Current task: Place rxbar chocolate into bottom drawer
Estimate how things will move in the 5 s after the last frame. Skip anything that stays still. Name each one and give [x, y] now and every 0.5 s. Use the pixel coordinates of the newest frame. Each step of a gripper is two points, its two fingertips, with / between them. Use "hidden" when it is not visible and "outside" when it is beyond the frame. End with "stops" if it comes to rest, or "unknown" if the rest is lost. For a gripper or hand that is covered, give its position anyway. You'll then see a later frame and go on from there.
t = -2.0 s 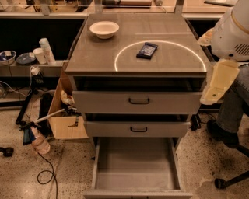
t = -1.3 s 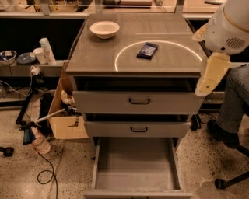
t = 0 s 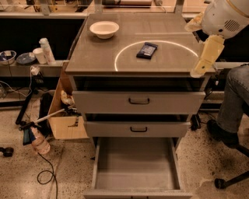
robot gripper with yellow fingers: [195, 76]/[186, 29] [192, 76]/[183, 28] [187, 75]/[180, 26] [177, 63]/[169, 18] [171, 61]/[165, 16] [165, 59]/[160, 16] [159, 60]/[153, 19] [161, 62]/[155, 22] [159, 61]/[153, 24] [156, 61]/[150, 25] [156, 61]/[150, 24]

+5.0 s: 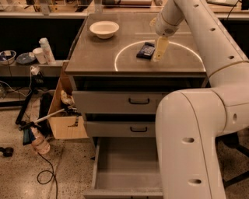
dark rxbar chocolate bar: [147, 51] [147, 51] [147, 51] [147, 51] [147, 51] [147, 51] [147, 51] [147, 51] [147, 51] [145, 49] [144, 46]
robot gripper with yellow fingers: [156, 61]/[150, 24] [156, 63]/[146, 25] [156, 63]/[145, 25] [156, 61]/[146, 23] [156, 60]/[146, 21] [154, 63]/[145, 26] [152, 65]/[145, 30] [151, 64]/[144, 33] [149, 62]/[143, 42] [147, 56]/[143, 47] [146, 51]/[144, 46]

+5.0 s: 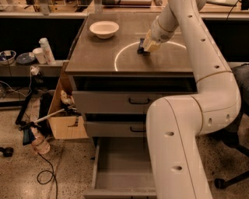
dark rxbar chocolate bar: [144, 46] [144, 46] [145, 45] [146, 42] [146, 35] [147, 29] [147, 24] [146, 22] [156, 21] [166, 20] [165, 19]
robot gripper with yellow fingers: [146, 51]/[144, 46] [147, 50]/[144, 46] [149, 48]/[146, 44] [151, 38]/[149, 35] [152, 29]/[150, 26] [153, 21]/[150, 18] [153, 16]/[150, 12] [153, 13]/[150, 10] [163, 12]/[160, 9] [173, 11]/[170, 8] [173, 9]/[170, 6]

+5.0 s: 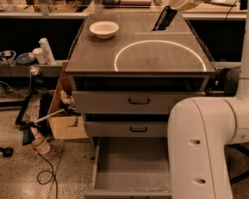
dark rxbar chocolate bar: [165, 19] [158, 20] [150, 21] [146, 20] [144, 15] [144, 10] [146, 8] [156, 11] [163, 21] [166, 31] [168, 39]
robot gripper with yellow fingers: [173, 9]/[170, 6] [167, 11]/[164, 8] [159, 14]/[156, 10] [155, 12]/[152, 9] [153, 7]/[151, 4] [153, 3]/[151, 0] [155, 0]/[153, 0] [163, 3]/[161, 3] [168, 13]/[165, 10] [170, 23]/[168, 21] [172, 31]/[169, 29]

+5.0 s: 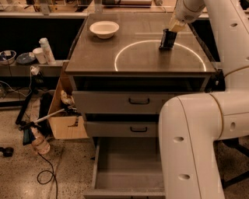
dark rxbar chocolate bar: [168, 39] [167, 43] [165, 47] [162, 41] [159, 26] [158, 17] [160, 18] [167, 24] [174, 28] [179, 34] [179, 43]
robot gripper with yellow fingers: [172, 31]/[169, 29] [171, 37]/[168, 34] [169, 40]/[166, 38] [167, 31]/[164, 29] [164, 14]/[161, 11] [165, 5]/[161, 2] [167, 5]/[163, 3] [175, 12]/[172, 9] [182, 17]/[178, 14] [187, 24]/[183, 20] [188, 35]/[184, 30]

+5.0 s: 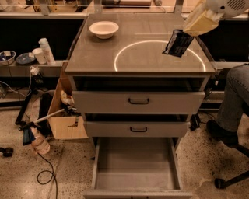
dark rxbar chocolate bar: [179, 43] [176, 45] [174, 56] [171, 71] [168, 89] [163, 98] [157, 103] [156, 107] [155, 119] [154, 129] [153, 133]
robot gripper with yellow fingers: [188, 35]/[184, 30] [186, 35]/[182, 31] [183, 47]/[179, 42] [179, 65]/[175, 60] [175, 84]/[171, 79] [170, 93]/[166, 88] [163, 99]/[160, 94] [162, 104]/[159, 99] [160, 117]/[157, 112] [159, 128]/[155, 123] [156, 133]/[153, 129]

